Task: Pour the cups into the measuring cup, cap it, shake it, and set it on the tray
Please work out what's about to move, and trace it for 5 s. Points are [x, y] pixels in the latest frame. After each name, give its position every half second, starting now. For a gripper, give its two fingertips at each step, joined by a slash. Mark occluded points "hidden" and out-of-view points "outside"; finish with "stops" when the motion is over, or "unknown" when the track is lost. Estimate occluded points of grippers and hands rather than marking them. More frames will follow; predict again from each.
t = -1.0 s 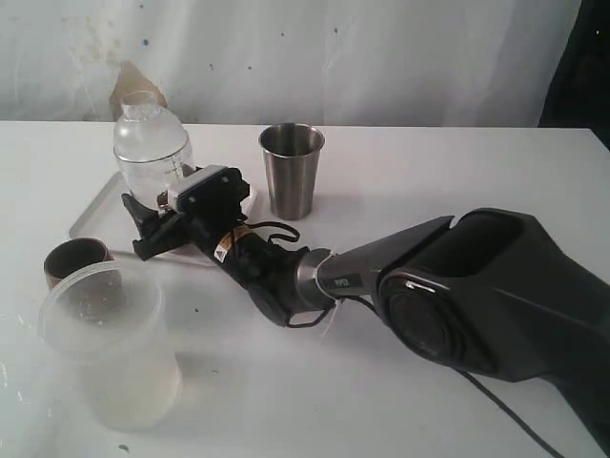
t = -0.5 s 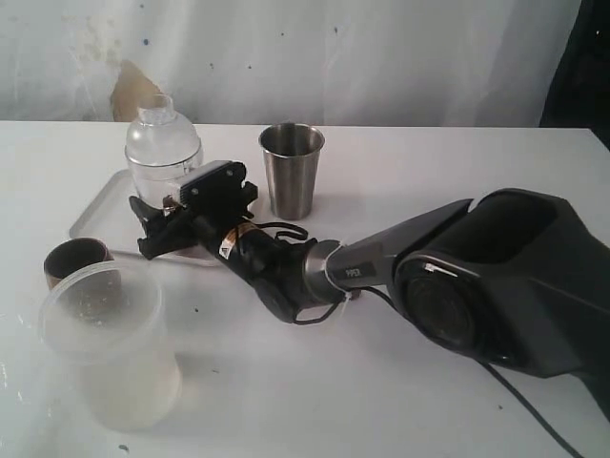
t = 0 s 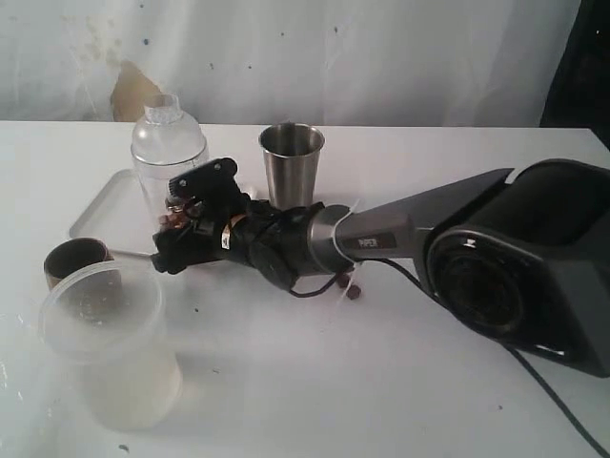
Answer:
robot's right gripper: [157, 240]/[213, 212] [171, 244]/[231, 212] [313, 231]/[321, 227] [481, 217]/[481, 217] [608, 165]/[608, 165] outside outside outside outside outside outside

